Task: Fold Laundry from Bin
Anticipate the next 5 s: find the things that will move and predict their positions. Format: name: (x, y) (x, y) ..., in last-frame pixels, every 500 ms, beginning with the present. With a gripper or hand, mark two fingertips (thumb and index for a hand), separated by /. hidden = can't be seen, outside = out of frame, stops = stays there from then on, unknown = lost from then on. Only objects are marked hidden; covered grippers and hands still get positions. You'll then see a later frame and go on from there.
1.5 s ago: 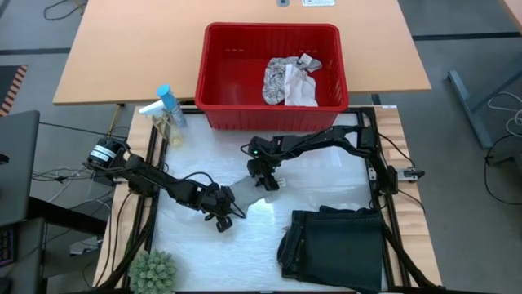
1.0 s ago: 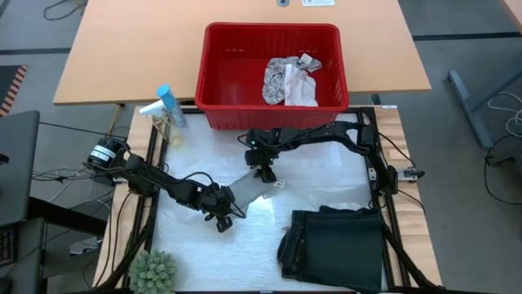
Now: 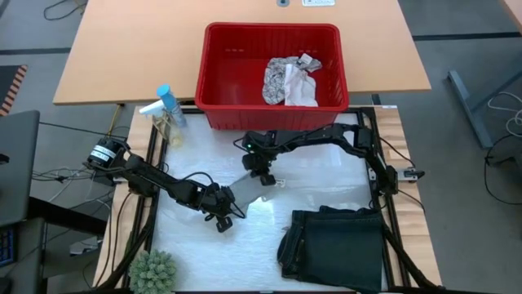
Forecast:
robot's left gripper: (227, 212)/(227, 212) (227, 212)/(227, 212) (227, 212)/(227, 212) (227, 212)/(227, 212) (227, 212)/(227, 212) (227, 212)/(227, 212) (227, 212)/(227, 212) (227, 212)/(227, 212) (227, 212)/(227, 212) (227, 216)/(227, 216) (231, 191)/(231, 191)
robot's right gripper: (251, 178)/(250, 177) (251, 179)/(249, 174) (254, 186)/(250, 179) (253, 181)/(253, 181) (247, 174)/(247, 174) (245, 173)/(245, 173) (240, 173)/(239, 171) (234, 168)/(230, 158) (247, 181)/(245, 177) stops

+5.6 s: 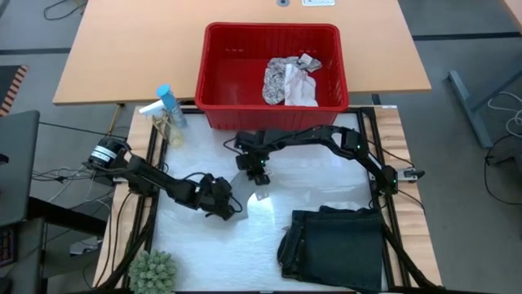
gray cloth garment: (242, 191) (247, 203) (245, 199) (243, 199) (241, 200) (241, 199) stops
robot's left gripper: (227, 197)/(227, 197) (237, 203)/(237, 203) (248, 199)/(248, 199) (254, 188)/(254, 188) (260, 179)/(260, 179) (259, 184)/(259, 184) (247, 184)/(247, 184) stops
robot's right gripper: (248, 179)/(247, 174) (262, 191)/(260, 187) (294, 230)/(290, 224) (313, 257)/(311, 250) (309, 273)/(308, 266) (303, 271)/(303, 264) (283, 243)/(283, 236) (251, 234)/(249, 226) (256, 233)/(247, 220) (260, 229)/(252, 217) (258, 225)/(255, 219)

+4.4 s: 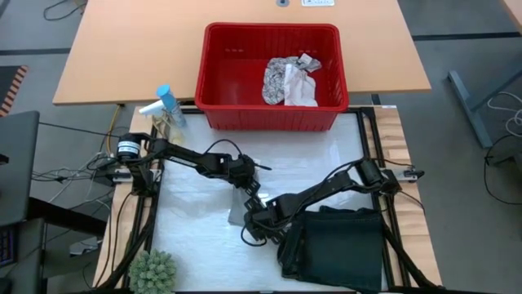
gray cloth garment: (244, 196) (244, 196) (244, 196) (244, 196) (244, 196) (244, 196) (243, 195) (240, 192) (238, 187) stops
robot's left gripper: (247, 182)/(247, 182) (247, 183)/(247, 183) (247, 183)/(247, 183) (248, 176)/(248, 176) (241, 183)/(241, 183) (241, 189)/(241, 189) (240, 198)/(240, 198) (238, 198)/(238, 198) (238, 200)/(238, 200) stops
robot's right gripper: (260, 229)/(252, 217) (258, 226)/(254, 219) (256, 221)/(256, 221) (256, 223)/(255, 222) (256, 223)/(256, 222) (257, 223)/(257, 222) (257, 222)/(257, 221) (248, 206)/(248, 206) (244, 177)/(244, 177) (237, 176)/(237, 176) (236, 178)/(236, 177)

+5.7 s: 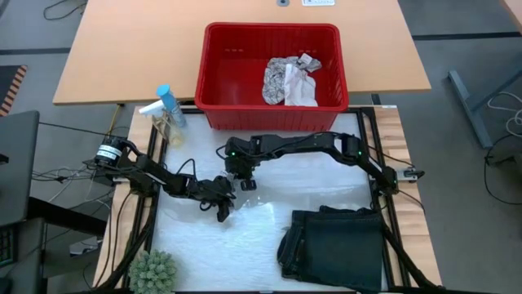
robot's left gripper: (239, 203)/(239, 203) (239, 203)/(239, 203) (239, 203)/(239, 203) (240, 203)/(240, 203) (240, 206)/(240, 206) (225, 201)/(226, 205) (226, 183)/(227, 187) (235, 190)/(236, 194) (233, 197)/(235, 201) (228, 195)/(230, 199) (226, 184)/(229, 187)
robot's right gripper: (234, 178)/(233, 173) (241, 178)/(240, 173) (236, 191)/(236, 191) (235, 187)/(235, 187) stops

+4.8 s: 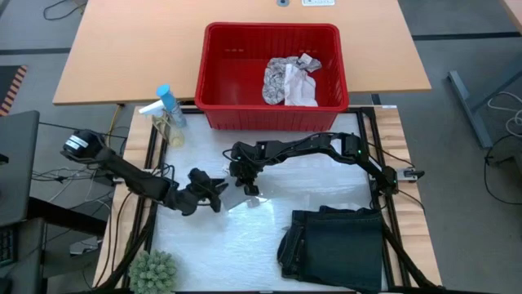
gray cloth garment: (235, 190) (235, 190) (236, 190) (236, 189) (235, 189) (235, 189) (235, 189) (238, 186) (251, 199) (296, 230) (321, 241)
robot's left gripper: (226, 180)/(229, 184) (225, 188)/(225, 189) (224, 190)/(224, 190) (224, 190)/(224, 190) (224, 191)/(224, 191) (225, 190)/(225, 190) (224, 187)/(225, 189) (210, 178)/(212, 181) stops
robot's right gripper: (236, 186)/(236, 185) (236, 185)/(236, 185) (236, 181)/(236, 178) (239, 179)/(240, 166) (237, 183)/(240, 170) (241, 183)/(242, 177) (242, 182)/(242, 181) (240, 177)/(240, 176) (250, 192)/(250, 191) (301, 221)/(301, 220) (337, 255)/(338, 254)

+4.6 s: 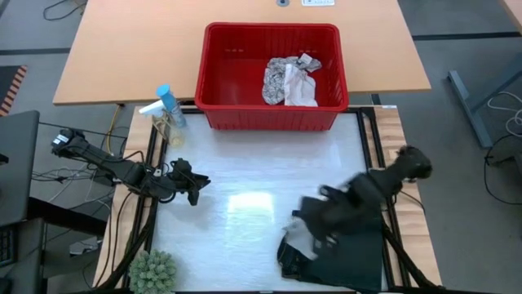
gray cloth garment: (306, 237) (325, 243) (343, 248) (351, 251) stops
hand on the right: outside outside outside outside outside outside outside outside (317, 271)/(336, 261) (336, 265)/(356, 256) (340, 267)/(359, 258)
robot's left gripper: (209, 178)/(211, 181) (209, 178)/(211, 180) (209, 176)/(211, 178) (209, 176)/(212, 179) (209, 175)/(213, 178) (218, 177)/(220, 180) (196, 124)/(198, 129) (175, 69)/(184, 76) (205, 42)/(214, 50) (251, 38)/(257, 46) (264, 45)/(270, 53)
robot's right gripper: (314, 232)/(314, 230) (340, 253)/(341, 252) (352, 241)/(353, 240) (348, 243)/(350, 235) (336, 234)/(339, 225) (300, 192)/(305, 184) (298, 87)/(306, 83) (293, 52)/(301, 49) (287, 41)/(295, 36) (301, 27)/(310, 22) (304, 30)/(313, 25)

